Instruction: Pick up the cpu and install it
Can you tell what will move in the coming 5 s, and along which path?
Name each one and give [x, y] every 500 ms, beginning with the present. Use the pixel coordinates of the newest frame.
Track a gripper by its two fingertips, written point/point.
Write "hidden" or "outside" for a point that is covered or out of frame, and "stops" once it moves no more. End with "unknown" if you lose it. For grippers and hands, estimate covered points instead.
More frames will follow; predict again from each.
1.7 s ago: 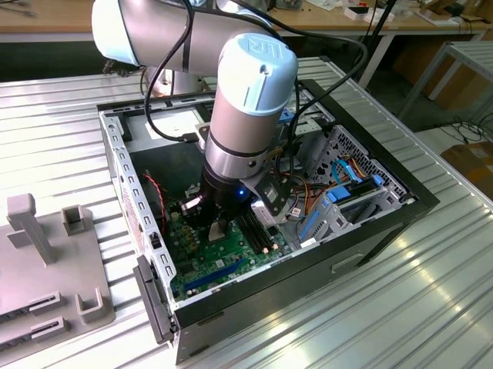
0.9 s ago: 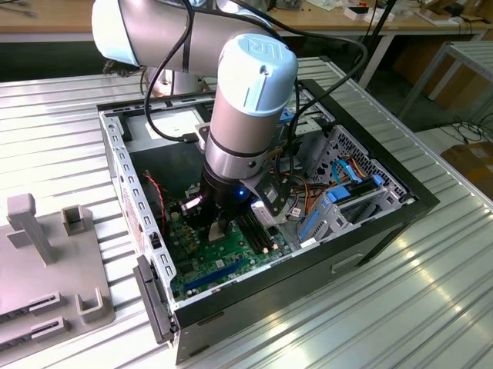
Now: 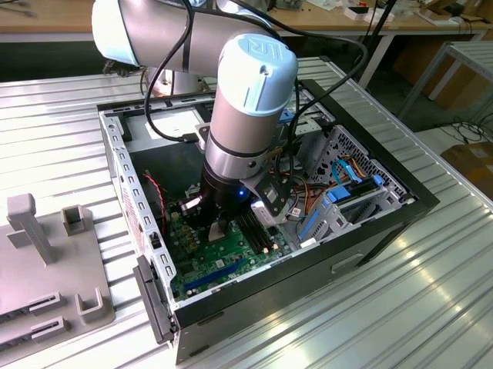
gripper: [221, 228]/[206, 233] [223, 228]/[204, 234] [225, 227]/[202, 234] [226, 226]/[204, 234] [227, 226]/[205, 233] [228, 226]/[205, 233] [229, 221]/[206, 229] [228, 221]/[205, 228] [228, 221]/[205, 228] [227, 221]/[205, 228] [221, 224]/[212, 227]

